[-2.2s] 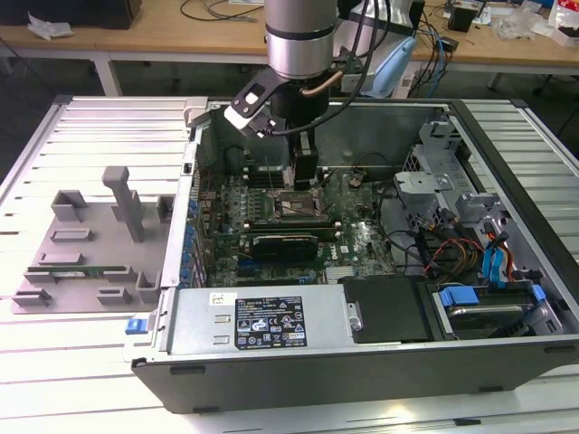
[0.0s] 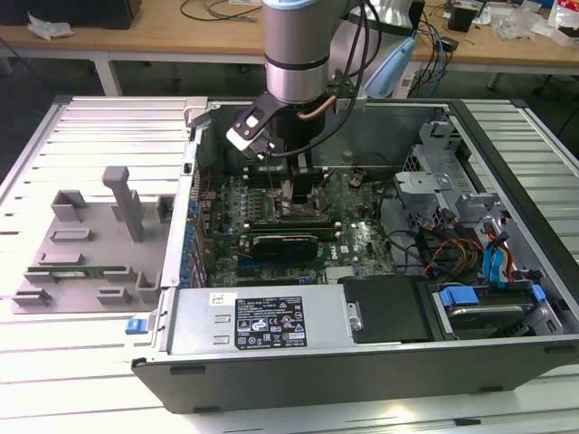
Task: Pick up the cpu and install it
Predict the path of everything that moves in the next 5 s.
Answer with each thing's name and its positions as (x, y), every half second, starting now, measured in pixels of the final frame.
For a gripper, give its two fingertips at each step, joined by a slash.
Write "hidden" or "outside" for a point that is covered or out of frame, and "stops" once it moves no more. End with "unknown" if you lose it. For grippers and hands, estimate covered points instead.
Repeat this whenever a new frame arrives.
gripper: (299, 203)/(296, 183) (299, 205)/(295, 186) (299, 207)/(295, 188) (298, 210)/(294, 191) (298, 212)/(295, 192) stops

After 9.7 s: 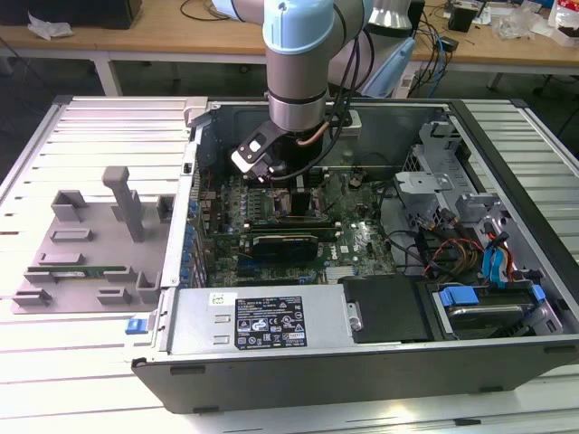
gripper: (299, 217)/(296, 196) (299, 217)/(296, 195) (301, 217)/(298, 195) (301, 216)/(298, 194) (301, 216)/(298, 194) (301, 214)/(298, 196) (301, 215)/(299, 196) (301, 215)/(299, 196) (301, 216)/(298, 195) (303, 204)/(300, 182) (302, 198)/(301, 189)

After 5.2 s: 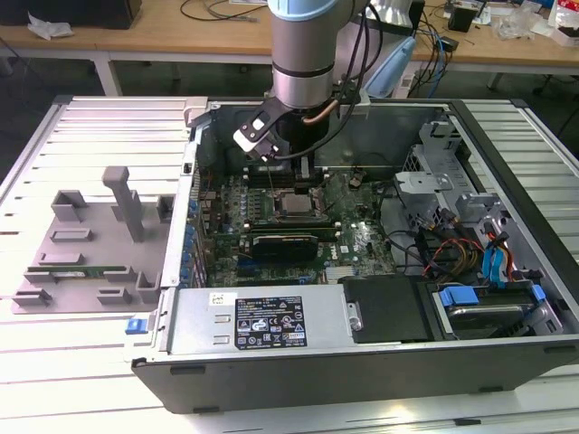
gripper: (302, 195)/(301, 192) (301, 194)/(301, 193) (301, 198)/(301, 198) (300, 201)/(300, 201) (299, 203)/(299, 203) (299, 204)/(299, 203) (299, 203)/(299, 203) (299, 202)/(299, 202) (300, 193)/(300, 193) (302, 180)/(302, 179) (296, 179)/(296, 179)

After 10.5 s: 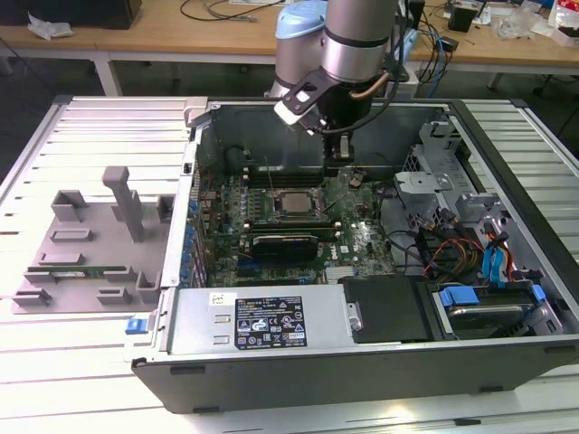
metal CPU socket load plate: (331, 192) (331, 192) (331, 192) (331, 192) (330, 191) (329, 191) (328, 190) (327, 190) (321, 192) (313, 195) (306, 199)
gripper: (331, 176)/(331, 176) (344, 176)/(344, 176) (355, 176)/(355, 176) (354, 180)/(354, 180) (353, 186)/(353, 185) (352, 186)/(352, 186) (351, 186)/(350, 186) (346, 186)/(345, 186) (338, 186)/(338, 186) (332, 186)/(332, 186) (325, 186)/(325, 186)

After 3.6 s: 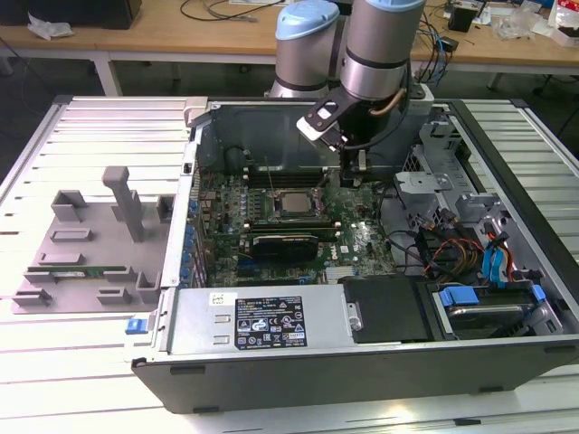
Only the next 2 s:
metal CPU socket load plate: (327, 190) (319, 193) (312, 196) (304, 199) (299, 202)
gripper: (344, 186)/(344, 186) (337, 186)/(337, 186) (330, 186)/(330, 186) (324, 186)/(324, 186) (313, 186)/(313, 186)

